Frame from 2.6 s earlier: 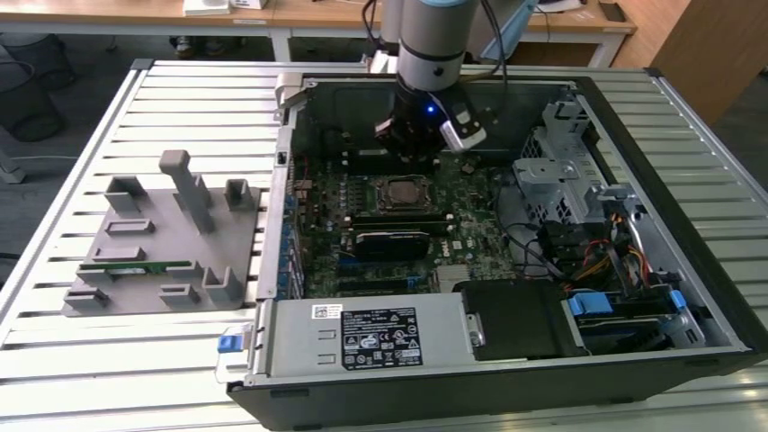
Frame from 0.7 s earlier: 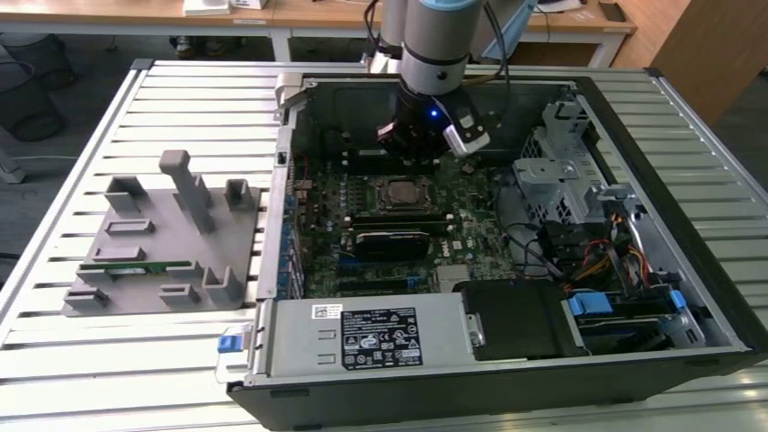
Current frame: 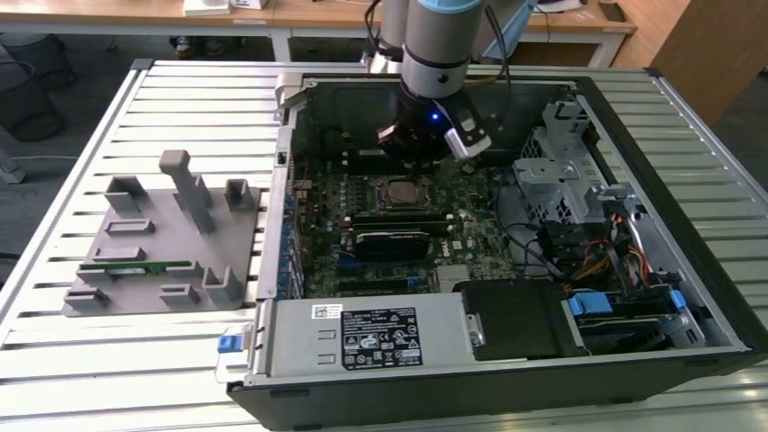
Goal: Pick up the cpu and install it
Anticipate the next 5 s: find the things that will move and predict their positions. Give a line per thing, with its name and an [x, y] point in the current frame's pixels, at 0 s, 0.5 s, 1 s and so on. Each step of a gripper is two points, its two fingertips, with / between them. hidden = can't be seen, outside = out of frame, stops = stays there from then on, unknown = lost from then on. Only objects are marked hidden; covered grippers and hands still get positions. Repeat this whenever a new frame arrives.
gripper: [413, 179]/[413, 179] [414, 182]/[413, 182] [414, 184]/[414, 184] [415, 178]/[415, 178] [416, 170]/[416, 170] [417, 174]/[417, 174] [419, 182]/[418, 182] [420, 188]/[419, 188] [421, 194]/[420, 194] stops

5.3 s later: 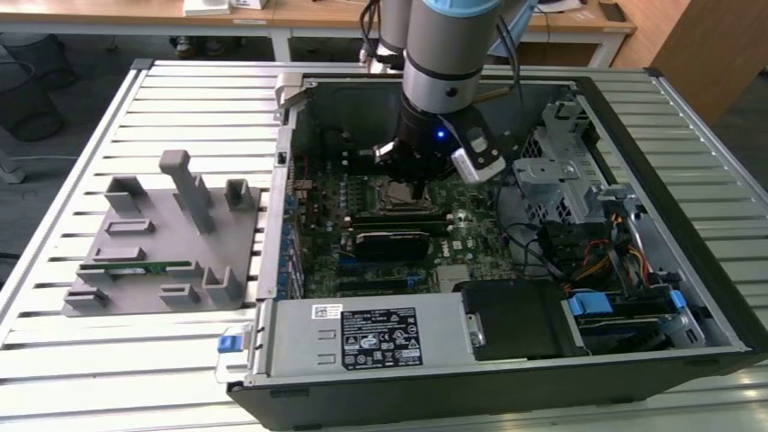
gripper: [415, 198]/[414, 198] [412, 201]/[411, 201] [407, 204]/[406, 204] [400, 204]/[399, 204] [397, 205]/[397, 205] [396, 205]/[396, 205] [395, 208]/[395, 208] [391, 210]/[390, 210] stops

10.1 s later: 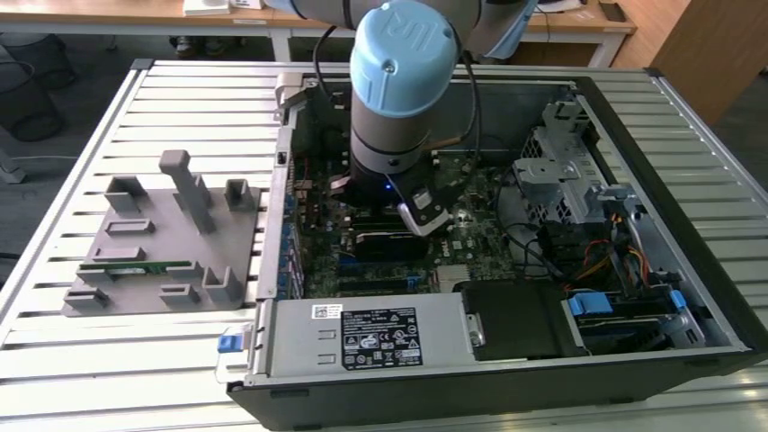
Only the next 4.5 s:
gripper: [374, 214]/[374, 214] [374, 214]/[374, 214] [374, 214]/[373, 214] [373, 213]/[373, 213] [373, 213]/[372, 213] [373, 212]/[372, 212] [373, 208]/[372, 208] [373, 203]/[373, 203] [373, 199]/[373, 199] [373, 195]/[373, 195]

